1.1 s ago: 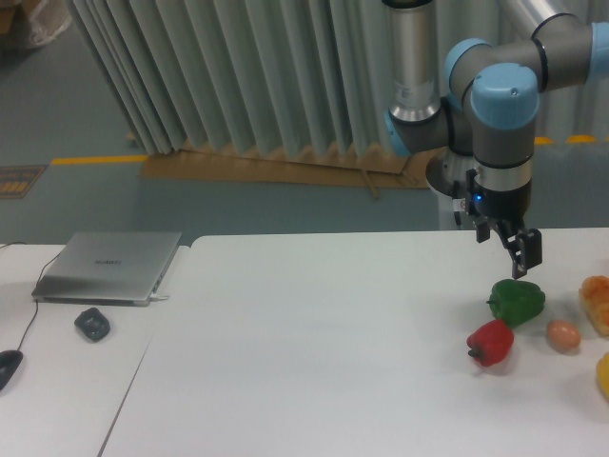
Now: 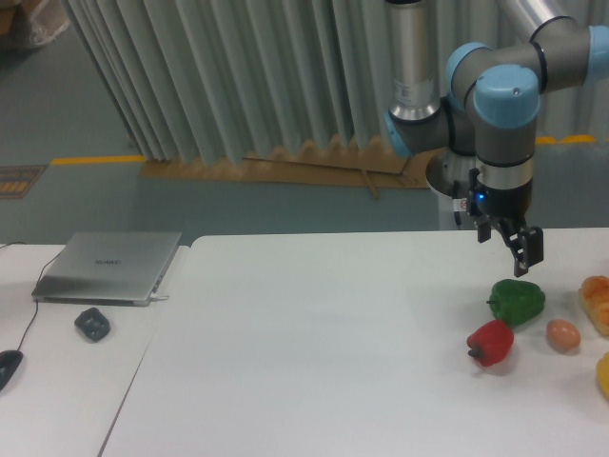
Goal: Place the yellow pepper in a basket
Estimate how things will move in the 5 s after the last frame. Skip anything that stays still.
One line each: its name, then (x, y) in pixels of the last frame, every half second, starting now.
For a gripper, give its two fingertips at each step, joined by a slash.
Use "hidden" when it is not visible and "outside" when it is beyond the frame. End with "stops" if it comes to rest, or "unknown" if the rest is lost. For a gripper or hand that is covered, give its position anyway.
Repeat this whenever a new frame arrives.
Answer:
gripper: (531, 269)/(496, 239) (538, 266)/(501, 237) (538, 266)/(501, 237) (539, 266)/(502, 237) (540, 265)/(502, 236) (573, 287)/(531, 259) outside outside outside outside outside

